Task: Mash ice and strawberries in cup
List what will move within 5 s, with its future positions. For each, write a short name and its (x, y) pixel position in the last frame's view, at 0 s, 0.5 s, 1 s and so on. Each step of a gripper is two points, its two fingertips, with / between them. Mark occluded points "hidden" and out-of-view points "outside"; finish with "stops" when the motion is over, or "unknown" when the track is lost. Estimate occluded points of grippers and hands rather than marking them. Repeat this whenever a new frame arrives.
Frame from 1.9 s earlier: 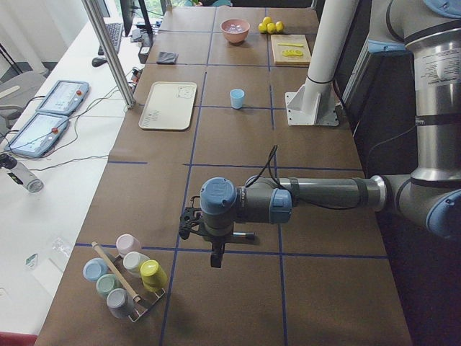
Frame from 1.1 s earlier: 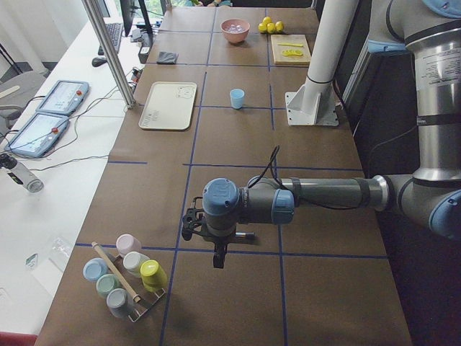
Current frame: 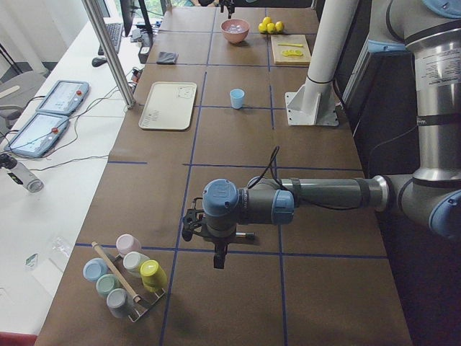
clear ice cube: (236, 30) (236, 30) (236, 30) (236, 30) (236, 30) (236, 30) (236, 30) (236, 30) (232, 26) (228, 22) (224, 23)
robot's right gripper: (230, 20)/(223, 14) (233, 25)/(225, 19) (234, 28)/(226, 23) (236, 30)/(228, 26) (236, 31)/(228, 27) (236, 31)/(228, 27) (236, 32)/(229, 28) (235, 33)/(230, 30) (234, 32)/(231, 30) (230, 25)/(227, 23) (224, 21)/(223, 19)

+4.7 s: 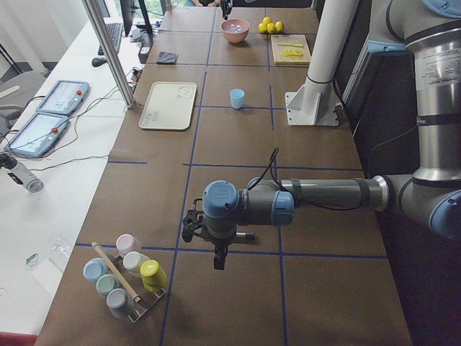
clear ice cube: (226, 19) (222, 26) (218, 33) (223, 49) (228, 65) (231, 78) (233, 90) hidden hidden hidden hidden
robot's right gripper: (228, 22)/(226, 20) (222, 23)/(222, 22) (219, 34)/(218, 33) (221, 47)/(220, 45) (227, 64)/(227, 62) (232, 81)/(232, 78) (234, 92)/(234, 89) (236, 92)/(236, 89) (236, 94)/(237, 85) (236, 90)/(237, 81) (232, 73)/(232, 64)

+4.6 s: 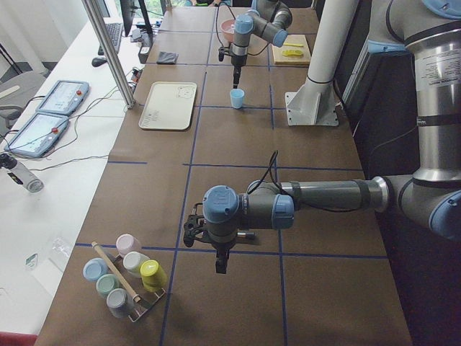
robot's right gripper: (235, 89)/(236, 79) (232, 70)/(231, 61) (232, 49)/(229, 41) (238, 36)/(234, 29) (241, 28)/(239, 21) (241, 29)/(240, 22) (240, 30)/(239, 24) (239, 31)/(239, 25) stops

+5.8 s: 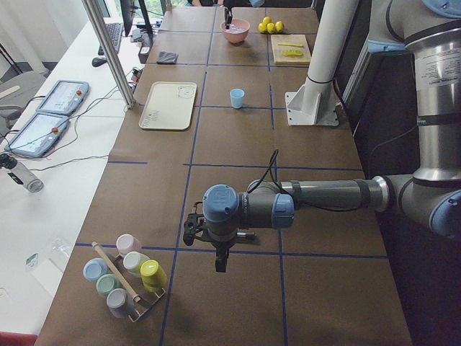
clear ice cube: (227, 30) (223, 45) (227, 61) (231, 76) (235, 90) (235, 91) (234, 91) hidden hidden hidden hidden
robot's right gripper: (227, 32)/(226, 30) (223, 44)/(223, 42) (228, 66)/(228, 63) (234, 84)/(235, 81) (237, 91)/(238, 87) (237, 93)/(239, 85) (235, 91)/(237, 81) (230, 73)/(230, 64) (229, 45)/(227, 37) (233, 23)/(229, 16) (238, 20)/(233, 14)

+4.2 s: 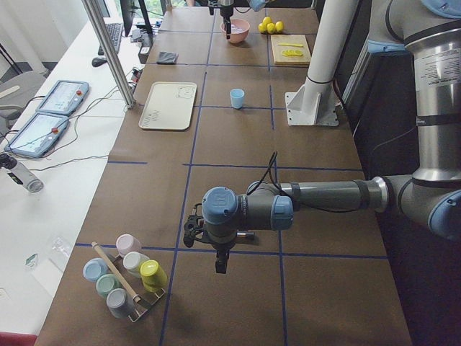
clear ice cube: (235, 30) (235, 30) (235, 30) (235, 30) (235, 30) (235, 30) (234, 29) (234, 28) (230, 31) (226, 37) (221, 42)
robot's right gripper: (229, 36)/(227, 29) (235, 19)/(231, 13) (238, 22)/(233, 16) (236, 26)/(232, 20) (235, 30)/(231, 24) (236, 31)/(232, 25) (237, 31)/(233, 26) (236, 30)/(235, 28) (231, 25)/(230, 23) (223, 23)/(223, 21) (222, 41)/(222, 38)

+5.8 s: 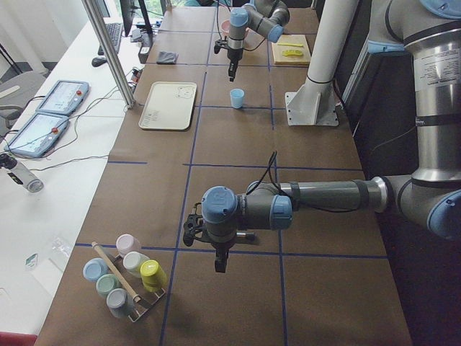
clear ice cube: (231, 81) (234, 89) (235, 92) hidden hidden hidden hidden hidden hidden hidden hidden
robot's left gripper: (223, 266)/(227, 239) (223, 266)/(227, 239) (223, 266)/(227, 239) (223, 266)/(227, 239) (221, 265)/(225, 239) (218, 262)/(223, 235) (217, 261)/(222, 234) (216, 260)/(221, 234) (220, 260)/(223, 234) (217, 257)/(222, 231) (203, 247)/(211, 222)
robot's right gripper: (231, 80)/(232, 78) (236, 90)/(237, 87) (238, 93)/(240, 87) (232, 89)/(236, 80) (214, 69)/(217, 60) (209, 38)/(208, 31) (220, 17)/(217, 10) (232, 10)/(229, 5) (238, 9)/(237, 4) stops

